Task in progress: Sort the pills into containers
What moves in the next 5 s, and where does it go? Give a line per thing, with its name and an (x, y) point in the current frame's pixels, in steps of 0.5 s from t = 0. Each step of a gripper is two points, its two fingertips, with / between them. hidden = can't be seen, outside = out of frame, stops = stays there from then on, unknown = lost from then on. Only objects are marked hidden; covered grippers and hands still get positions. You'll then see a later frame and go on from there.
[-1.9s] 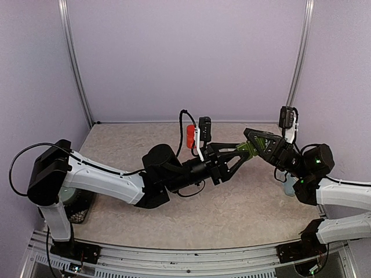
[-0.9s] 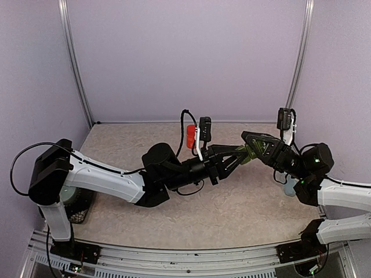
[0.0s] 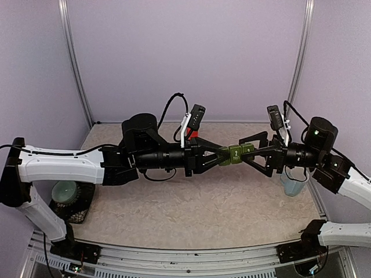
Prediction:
green pill organizer: (236, 154) (237, 162) (237, 162) (240, 153) (243, 144) (246, 143) (246, 143) (246, 142) (246, 142) (246, 146) (248, 147)
robot's left gripper: (226, 151)/(228, 154) (227, 158)/(229, 161) (226, 158)/(229, 161) (221, 155)/(228, 162) (210, 150)/(214, 155) (223, 149)/(225, 150) (229, 147)/(230, 146) (232, 146)/(233, 146) (233, 145)/(234, 145) (234, 146)/(233, 146) (234, 142)/(229, 143)
robot's right gripper: (242, 157)/(240, 143) (237, 159)/(232, 150) (235, 156)/(233, 153) (235, 154)/(233, 151) (244, 138)/(243, 137) (248, 136)/(248, 136) (247, 138)/(247, 138) (248, 137)/(247, 136) (249, 135)/(248, 134) (249, 135)/(249, 135) (242, 148)/(243, 148)

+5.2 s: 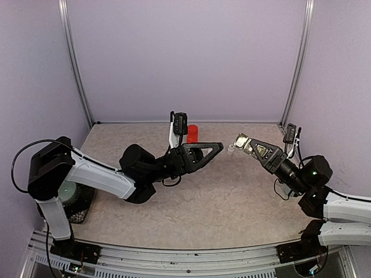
green pill organizer: (250, 147) (248, 146) (248, 145) (248, 145) (247, 145) (246, 145) (246, 145) (246, 145) (246, 145) (244, 152) (247, 145)
robot's left gripper: (222, 146)/(218, 147) (230, 149)/(227, 148) (233, 146)/(230, 146) (236, 150)/(234, 150) (233, 148)/(231, 149) (233, 149)/(231, 150) (233, 149)/(230, 151) (233, 150)/(230, 152) (233, 150)/(231, 154) (230, 142)/(224, 150) (211, 136)/(219, 144)
robot's right gripper: (252, 141)/(252, 142) (250, 140)/(249, 140) (250, 138)/(248, 139) (248, 139)/(246, 140) (250, 139)/(248, 140) (248, 140)/(247, 140) (248, 140)/(246, 140) (248, 140)/(246, 140) (247, 140)/(246, 141) (241, 152)/(241, 153) (251, 135)/(251, 136)

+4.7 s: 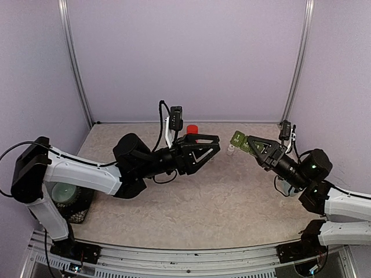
green pill organizer: (247, 144) (246, 146) (249, 145) (251, 145) (252, 144) (249, 145) (248, 146) (245, 152) (243, 159) (241, 164) (237, 168)
robot's left gripper: (218, 139)/(218, 147) (216, 144)/(227, 153) (225, 139)/(234, 151) (229, 134)/(237, 148) (232, 138)/(239, 149) (231, 139)/(238, 151) (226, 142)/(232, 154) (226, 147)/(230, 161) (236, 148)/(237, 156) (235, 149)/(236, 152) (231, 151)/(233, 153)
robot's right gripper: (249, 138)/(249, 140) (249, 139)/(246, 141) (253, 138)/(248, 140) (253, 138)/(249, 140) (254, 138)/(249, 140) (250, 138)/(246, 141) (249, 140)/(246, 140) (247, 148)/(246, 145) (243, 153)/(242, 150) (243, 154)/(242, 151) (236, 162)/(238, 151)

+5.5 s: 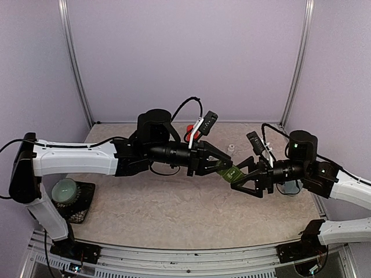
green pill organizer: (232, 174) (229, 181) (226, 188) (224, 187) (224, 186) (233, 176) (237, 171) (242, 167) (245, 164) (247, 165) (249, 163)
robot's left gripper: (230, 160)/(231, 164) (226, 177)/(227, 180) (226, 176)/(227, 179) (226, 173)/(227, 175) (225, 173)/(226, 175) (216, 164)/(219, 170) (222, 161)/(222, 163) (229, 155)/(229, 157) (235, 154)/(235, 155) (236, 147)/(234, 148) (238, 150)/(237, 151)
robot's right gripper: (232, 185)/(229, 173) (227, 191)/(225, 184) (225, 190)/(224, 185) (223, 193)/(222, 188) (222, 192)/(221, 190) (229, 183)/(227, 180) (233, 176)/(231, 174) (237, 173)/(234, 171) (240, 170)/(237, 167) (241, 171)/(238, 169) (244, 169)/(241, 166)

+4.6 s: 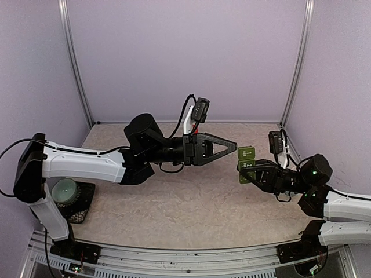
green pill organizer: (247, 165) (249, 163) (250, 163) (249, 163) (250, 162) (244, 167) (240, 170) (237, 170) (235, 171) stops
robot's left gripper: (236, 146)/(234, 147) (238, 151)/(237, 152) (239, 151)/(238, 152) (239, 152)/(238, 153) (242, 152)/(241, 153) (243, 158)/(241, 158) (238, 157)/(233, 159) (215, 153)/(217, 157) (217, 157)/(222, 161) (218, 160)/(222, 164) (219, 162)/(223, 166)
robot's right gripper: (241, 171)/(239, 168) (244, 169)/(241, 166) (244, 169)/(241, 166) (243, 169)/(240, 166) (243, 168)/(240, 165) (240, 171)/(237, 168) (235, 174)/(233, 173) (232, 178)/(230, 177) stops

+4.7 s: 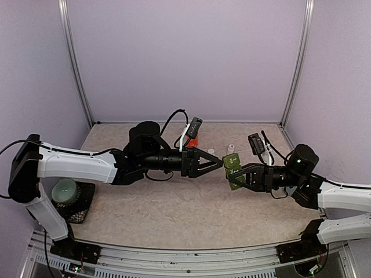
green pill organizer: (234, 171) (233, 173) (233, 173) (233, 173) (233, 173) (233, 173) (231, 176) (224, 179) (222, 180) (220, 181) (220, 183)
robot's right gripper: (229, 178)/(227, 177) (229, 178)/(227, 177) (229, 179)/(227, 178) (230, 179)/(228, 178) (230, 178)/(228, 178) (230, 179)/(227, 178) (226, 183)/(224, 182) (220, 186)/(219, 184) (217, 190)/(216, 188) stops

